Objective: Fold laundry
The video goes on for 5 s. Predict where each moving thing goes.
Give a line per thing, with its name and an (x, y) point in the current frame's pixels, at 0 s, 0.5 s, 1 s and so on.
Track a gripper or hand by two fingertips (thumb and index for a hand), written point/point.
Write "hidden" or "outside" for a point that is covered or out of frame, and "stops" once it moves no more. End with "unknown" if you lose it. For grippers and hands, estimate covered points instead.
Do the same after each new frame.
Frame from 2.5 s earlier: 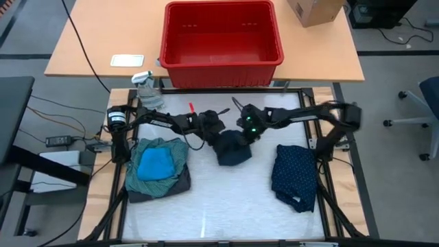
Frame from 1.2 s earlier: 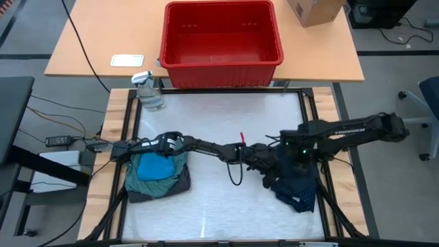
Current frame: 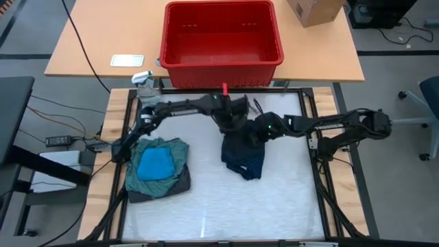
red plastic bin: (222, 44) (222, 44) (222, 44) (219, 52) (218, 61) (219, 67) (219, 71) stops
robot's left gripper: (233, 140)/(234, 142) (221, 104)/(224, 111) (210, 47)/(215, 52) (217, 67)/(221, 72) (219, 95)/(222, 101) (224, 95)/(226, 102) (229, 128)/(234, 139) (218, 146)/(227, 154) (221, 145)/(231, 150) (231, 153)/(233, 154) (236, 154)/(237, 155)
robot's right gripper: (246, 140)/(249, 138) (247, 126)/(253, 126) (247, 131)/(252, 131) (247, 134)/(252, 134) (248, 132)/(254, 133) (258, 139)/(266, 139) (258, 142)/(269, 141) (256, 143)/(266, 144) (248, 141)/(256, 142) (240, 149)/(241, 148) (241, 148)/(242, 148)

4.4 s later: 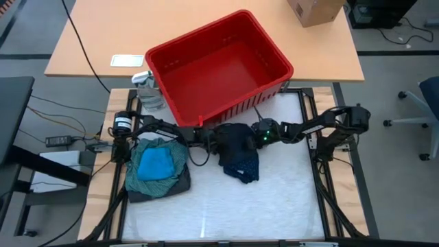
red plastic bin: (219, 71) (219, 71) (219, 71) (219, 71) (219, 71) (221, 71) (222, 71) (224, 71) (225, 71) (227, 71) (230, 69)
plain navy garment: (237, 143) (237, 147) (240, 121) (228, 73) (223, 60) (225, 65) (229, 68) (232, 70) (232, 71) (233, 72) (238, 72)
dotted navy garment: (241, 156) (244, 160) (244, 134) (231, 86) (227, 71) (228, 74) (231, 76) (233, 78) (233, 79) (233, 80) (237, 80)
hand on the left: outside outside outside outside (206, 228)/(195, 217) (203, 231)/(192, 220) (199, 237)/(187, 226) (196, 242)/(184, 231) outside outside outside
hand on the right: outside outside outside outside (252, 219)/(265, 207) (258, 224)/(271, 212) (268, 234)/(281, 222) (276, 241)/(289, 229) outside outside outside
robot's left gripper: (228, 151)/(232, 154) (236, 156)/(237, 157) (236, 133)/(237, 135) (227, 78)/(228, 79) (217, 66)/(219, 66) (208, 70)/(214, 71) (205, 65)/(211, 68) (209, 62)/(215, 66) (228, 96)/(232, 101) (223, 132)/(228, 136) (213, 119)/(218, 124)
robot's right gripper: (240, 148)/(243, 148) (240, 150)/(241, 150) (242, 125)/(242, 125) (233, 70)/(233, 69) (227, 60)/(229, 60) (241, 57)/(250, 58) (248, 69)/(256, 69) (255, 82)/(262, 80) (260, 69)/(267, 65) (263, 87)/(268, 84) (265, 91)/(271, 88)

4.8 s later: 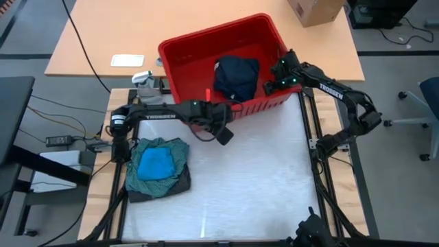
bright blue garment: (156, 164) (156, 164) (156, 164) (156, 164) (156, 164) (158, 166) (163, 168) (178, 166) (193, 165) (207, 162) (213, 155)
green checked garment: (156, 167) (156, 167) (156, 167) (156, 167) (156, 167) (159, 168) (165, 169) (179, 167) (193, 164) (205, 162) (209, 156)
dark gray garment: (158, 176) (158, 176) (158, 176) (158, 176) (158, 176) (162, 177) (169, 178) (182, 174) (195, 171) (207, 167) (211, 161)
robot's left gripper: (215, 127)/(220, 132) (204, 113)/(207, 119) (197, 120)/(200, 127) (195, 149)/(200, 156) (181, 172)/(186, 179) (146, 168)/(152, 173) (164, 180)/(169, 183) (197, 173)/(202, 175) (187, 177)/(198, 180) (176, 182)/(190, 182) (191, 173)/(202, 172)
robot's right gripper: (263, 88)/(269, 86) (263, 87)/(269, 84) (244, 94)/(248, 91) (226, 137)/(223, 129) (200, 165)/(202, 161) (184, 165)/(187, 162) (188, 174)/(190, 170) (206, 176)/(207, 171) (221, 165)/(222, 159) (229, 151)/(234, 146) (223, 153)/(228, 150)

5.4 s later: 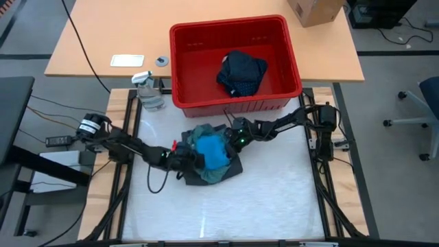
bright blue garment: (212, 152) (213, 148) (216, 149) (219, 150) (222, 152) (225, 153) (226, 156) (229, 149) (232, 135) (232, 78) (214, 58)
green checked garment: (209, 154) (211, 151) (214, 153) (217, 154) (220, 156) (222, 158) (226, 161) (229, 155) (232, 143) (228, 81) (214, 64)
dark gray garment: (211, 156) (213, 153) (216, 155) (218, 158) (220, 160) (220, 162) (228, 165) (232, 161) (233, 151) (227, 89) (214, 72)
robot's left gripper: (197, 157)/(206, 157) (202, 154)/(205, 155) (209, 156)/(212, 156) (215, 160)/(217, 160) (210, 162)/(213, 163) (208, 163)/(211, 163) (220, 166)/(223, 167) (224, 163)/(226, 164) (226, 144)/(229, 145) (219, 83)/(222, 83) (205, 64)/(208, 64)
robot's right gripper: (219, 160)/(223, 157) (219, 156)/(220, 155) (220, 157)/(222, 156) (223, 157)/(225, 156) (230, 153)/(236, 147) (237, 151)/(245, 148) (227, 159)/(234, 157) (228, 160)/(230, 160) (231, 140)/(231, 141) (228, 81)/(228, 82) (213, 56)/(214, 58)

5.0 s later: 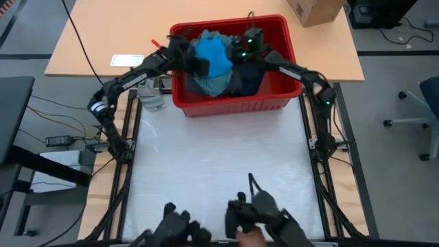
red plastic bin: (235, 66) (233, 67) (226, 69) (226, 69) (226, 69) (226, 69) (226, 69) (226, 69) (225, 62) (221, 50) (221, 48)
plain navy garment: (245, 72) (248, 73) (246, 75) (245, 75) (245, 75) (245, 75) (245, 75) (245, 75) (244, 68) (242, 57) (241, 54)
bright blue garment: (213, 57) (219, 74) (209, 75) (209, 77) (206, 86) (201, 90) (198, 90) (198, 89) (196, 80) (194, 64) (193, 60)
green checked garment: (213, 63) (219, 80) (215, 82) (215, 83) (215, 84) (216, 83) (217, 82) (217, 81) (216, 72) (216, 57) (215, 54)
dark gray garment: (213, 71) (224, 83) (219, 86) (219, 86) (219, 86) (219, 86) (219, 86) (219, 86) (218, 78) (216, 64) (216, 61)
hand on the left: outside (194, 242)/(177, 229) (182, 243)/(163, 223) (178, 243)/(161, 220) (174, 245)/(157, 224) outside outside outside outside outside outside
hand on the right: (237, 233)/(250, 220) (250, 224)/(267, 212) (264, 233)/(281, 220) (237, 241)/(250, 232) (230, 243)/(240, 235) (246, 243)/(258, 232) outside outside outside outside outside
robot's left gripper: (204, 65)/(207, 66) (197, 79)/(207, 82) (187, 69)/(197, 77) (194, 67)/(204, 75) (190, 66)/(200, 75) (194, 53)/(205, 62) (205, 77)/(213, 87) (214, 122)/(215, 125) (210, 102)/(210, 102) (205, 76)/(205, 77) (214, 76)/(214, 76)
robot's right gripper: (212, 58)/(214, 60) (229, 72)/(238, 74) (238, 59)/(247, 57) (213, 77)/(218, 70) (213, 87)/(214, 86) (214, 62)/(217, 58) (235, 66)/(237, 62) (252, 118)/(252, 118) (249, 99)/(249, 99) (254, 78)/(254, 78) (272, 77)/(272, 77)

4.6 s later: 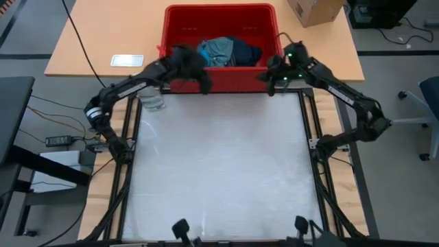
robot's left gripper: (210, 75)/(210, 75) (212, 85)/(212, 85) (196, 107)/(196, 107) (198, 126)/(198, 126) (195, 120)/(195, 120) (190, 125)/(190, 125) (173, 131)/(173, 131) (173, 137)/(173, 137) (172, 138)/(172, 138) (174, 139)/(174, 139) (174, 142)/(174, 142)
robot's right gripper: (254, 78)/(254, 78) (279, 80)/(279, 79) (293, 95)/(293, 95) (287, 114)/(287, 114) (288, 116)/(288, 116) (287, 120)/(287, 120) (287, 122)/(287, 122) (284, 129)/(284, 129) (281, 128)/(281, 128) (282, 140)/(282, 140) (280, 151)/(280, 151)

